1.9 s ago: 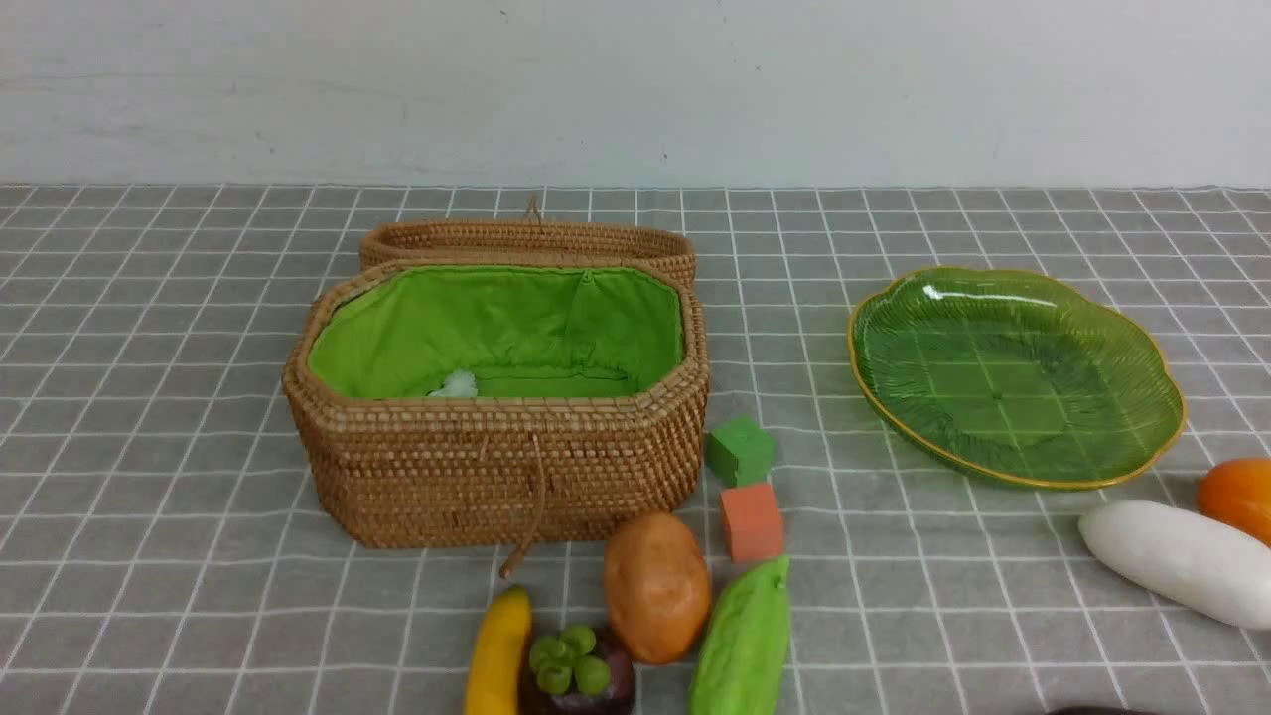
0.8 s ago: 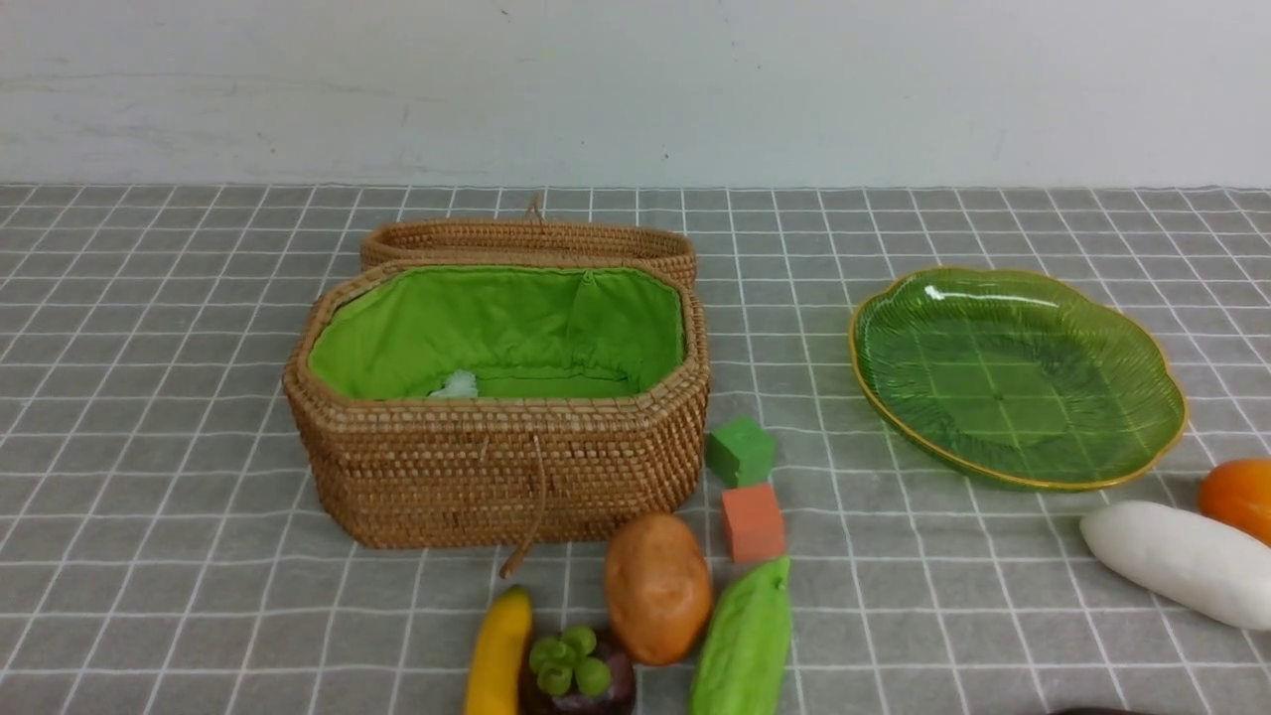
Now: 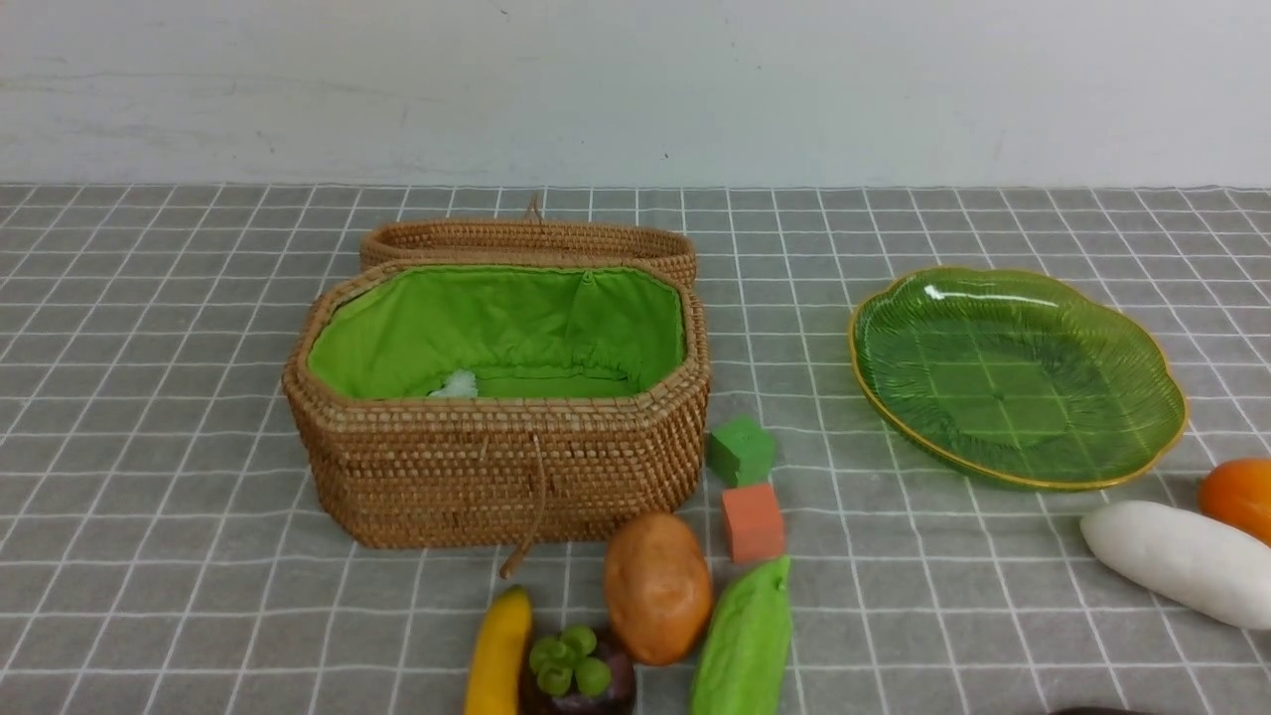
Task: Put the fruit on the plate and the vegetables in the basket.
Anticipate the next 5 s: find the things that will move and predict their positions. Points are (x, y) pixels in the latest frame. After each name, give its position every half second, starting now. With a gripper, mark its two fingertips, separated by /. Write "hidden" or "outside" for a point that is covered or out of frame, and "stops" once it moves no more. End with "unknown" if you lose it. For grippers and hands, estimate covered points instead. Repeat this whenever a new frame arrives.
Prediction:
purple eggplant: (1094, 711) (1094, 711) (1094, 711) hidden hidden (856, 334) (589, 187) (540, 207) hidden hidden hidden
robot's right gripper: outside outside (1200, 618)/(1250, 608) outside/(1193, 658) outside/(1111, 713) (886, 497)/(920, 442) (483, 93)/(539, 54) (479, 199)/(534, 176) (472, 177)/(552, 140) (670, 97)/(729, 52) (1055, 322)/(1108, 309)

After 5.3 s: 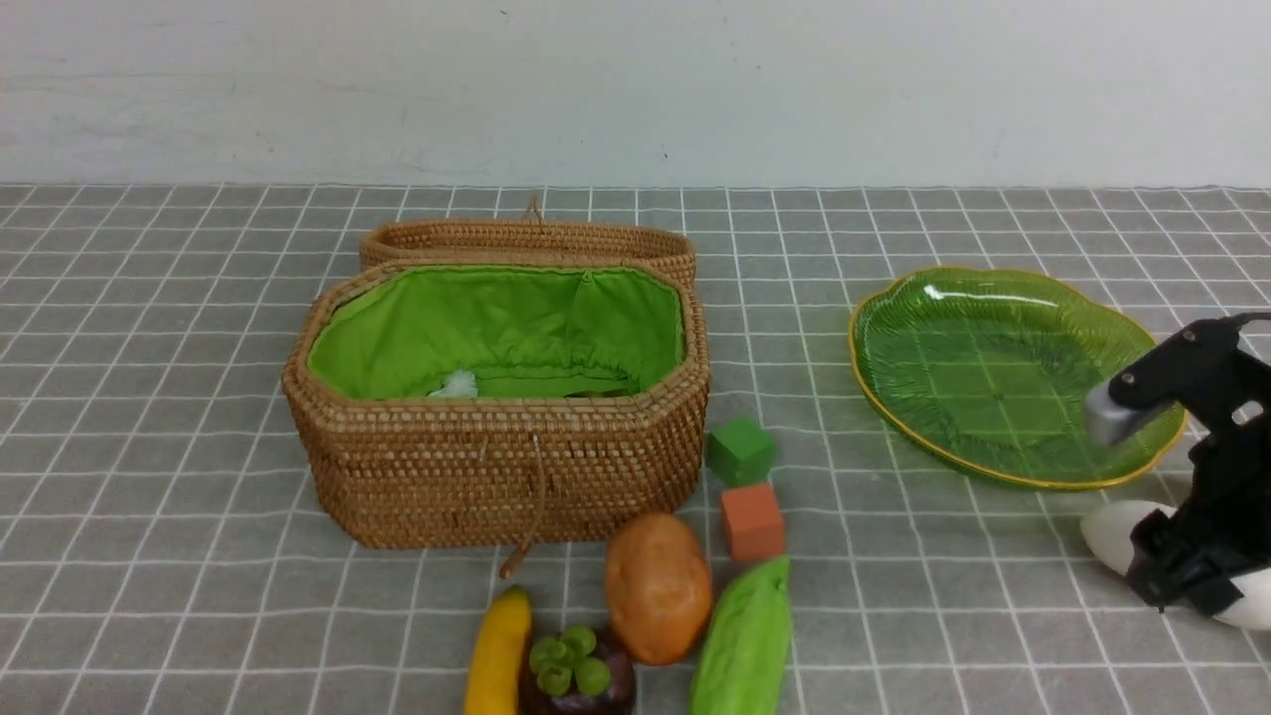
white radish with leaves: (1186, 562) (1187, 565) (1189, 567) (1181, 602) (1177, 639) (1201, 636) (1122, 522) (844, 327) (540, 230) (554, 332) (528, 369)
robot's right gripper: (1135, 586)/(1206, 528) (1151, 534)/(1203, 464) (1134, 585)/(1177, 524) (1171, 545)/(1196, 519) (1049, 314)/(1052, 312) (1150, 623)/(1248, 564) (1106, 647)/(1172, 601) (788, 215)/(845, 193) (477, 300)/(538, 241) (462, 345)/(542, 283) (543, 496)/(576, 413)

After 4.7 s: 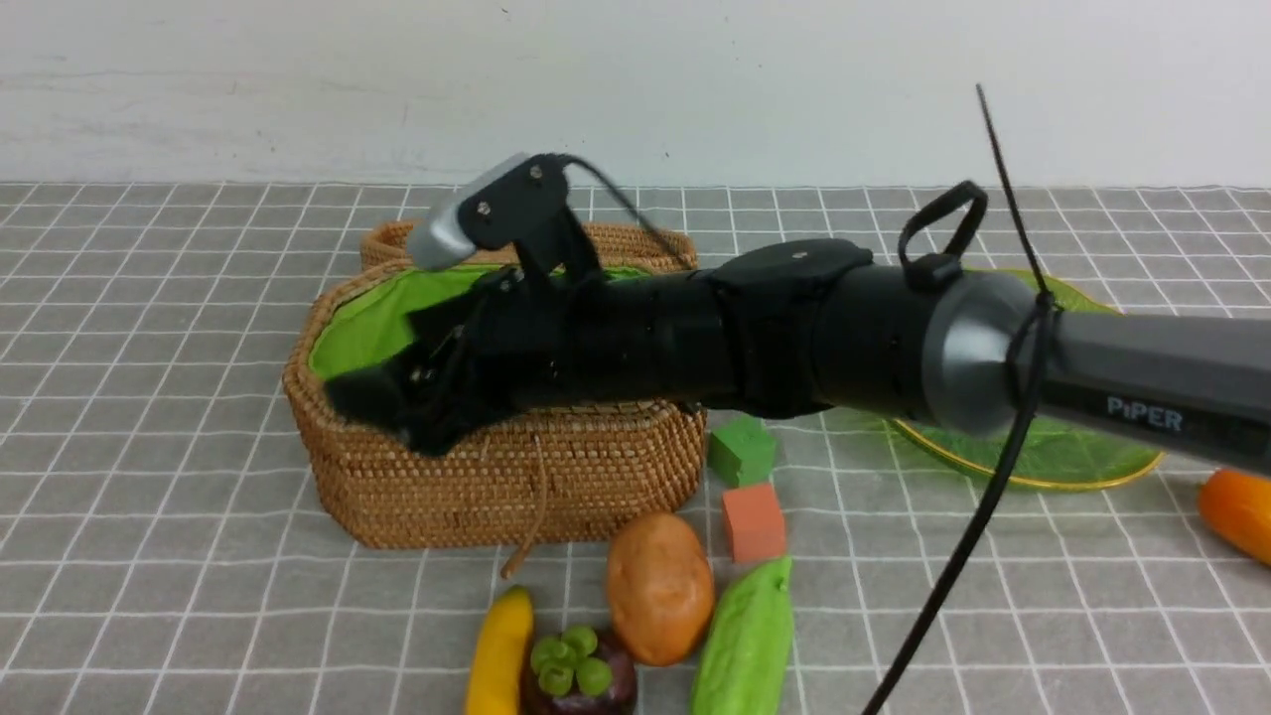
orange mango: (1245, 506) (1245, 506) (1245, 506) hidden hidden (1116, 344) (1074, 368) (1053, 370) (1035, 368) (1030, 369) (1045, 372)
robot's right gripper: (333, 397)/(402, 336) (906, 389)/(962, 327) (1238, 456)/outside (1236, 561)/outside (1256, 513)/outside (1038, 283)/(1101, 271) (981, 318)/(1052, 303) (1129, 300)/(1129, 300) outside outside outside

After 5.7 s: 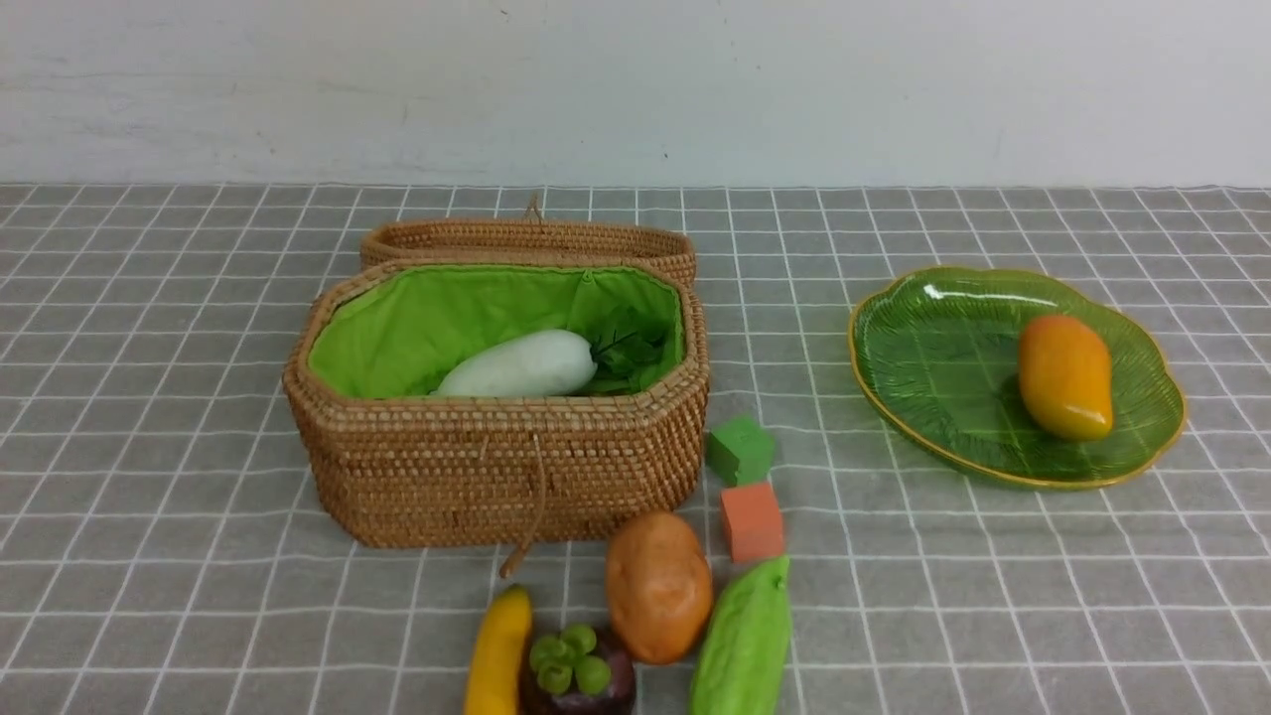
yellow banana: (496, 671) (496, 671) (496, 671) (496, 671) (496, 671) (496, 671) (494, 672) (489, 674) (471, 679) (417, 526) (556, 297)
robot's left gripper: outside outside outside outside outside (22, 671)/(86, 656) outside outside outside (314, 672)/(383, 670) (571, 237)/(635, 244)

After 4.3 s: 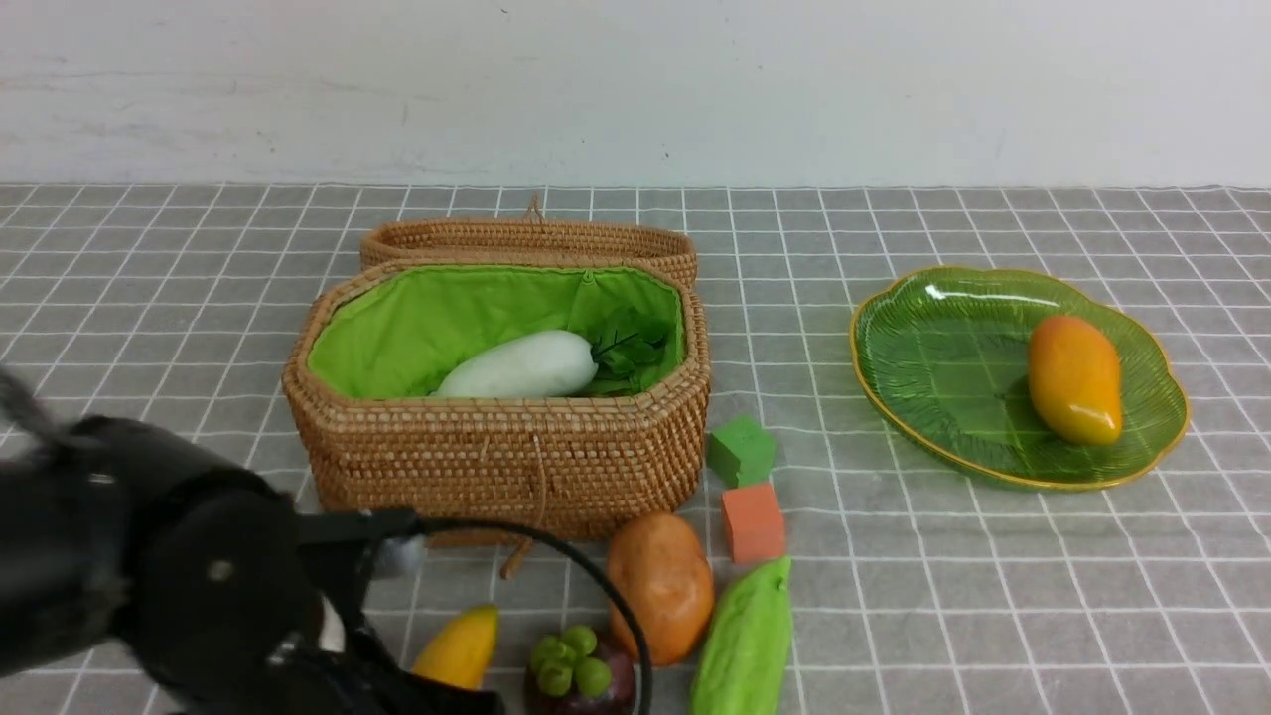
yellow banana: (437, 685) (387, 288) (809, 309) (990, 310) (985, 342) (975, 381) (971, 397) stops
dark purple mangosteen: (578, 675) (578, 675) (578, 675) (578, 675) (578, 675) (578, 675) (578, 675) (578, 675) (570, 678) (643, 520) (941, 314)
robot's left gripper: outside (335, 284)/(409, 283) (860, 268)/(915, 272) (957, 307)/(1003, 304) (920, 332)/(995, 331) (769, 128)/(856, 167) (413, 449)/(503, 519) (521, 649)/(614, 697) (551, 658)/(633, 695) (598, 494)/(693, 526) (897, 300)/(985, 309)

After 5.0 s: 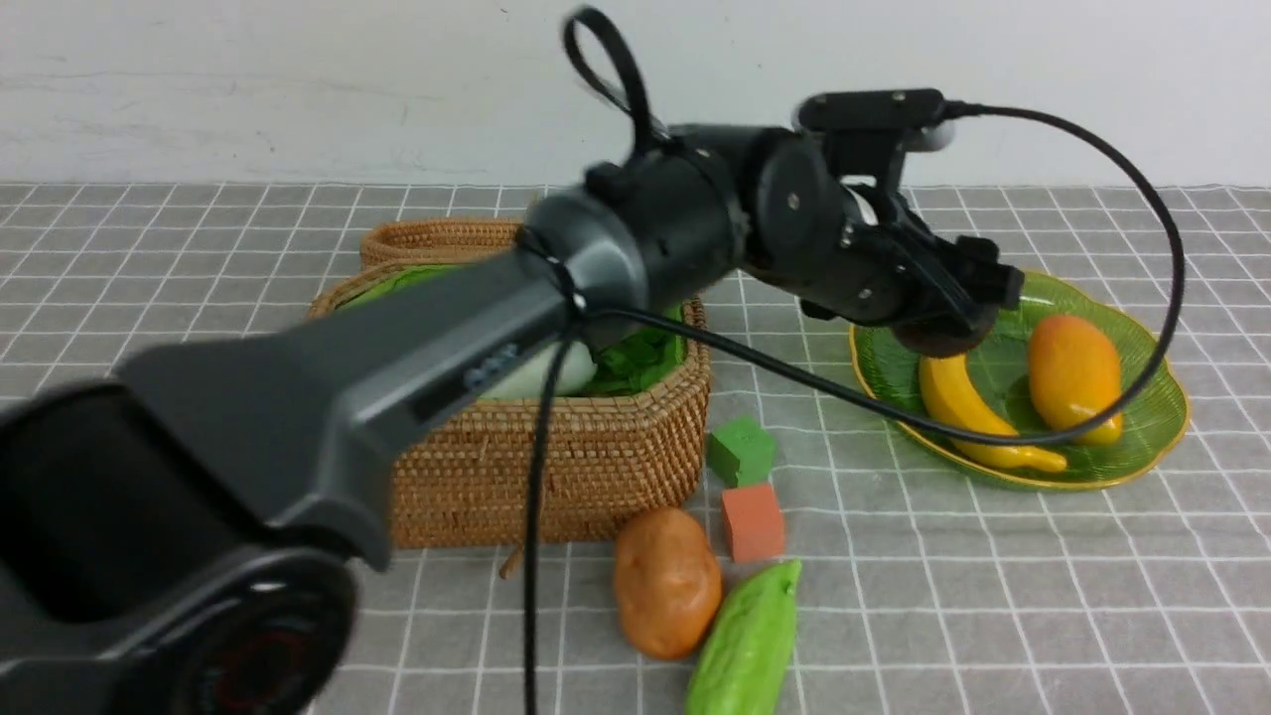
yellow banana: (971, 397) (971, 397) (971, 397) (971, 397) (997, 395) (1009, 391) stops
dark purple mangosteen: (941, 314) (924, 356) (918, 356) (927, 338) (916, 381) (929, 389) stops
brown potato: (665, 582) (665, 582) (665, 582) (665, 582) (665, 582) (665, 582) (660, 587) (655, 593) (649, 598) (492, 324) (437, 255)
robot's left gripper: (897, 300)/(985, 309) (894, 368)/(975, 373) (874, 323)/(963, 336) (892, 323)/(982, 333) (899, 309)/(986, 322) (864, 281)/(963, 308) (646, 489)/(756, 507) (624, 555)/(721, 563) (608, 574)/(700, 587) (494, 335)/(605, 342) (374, 245)/(467, 220)

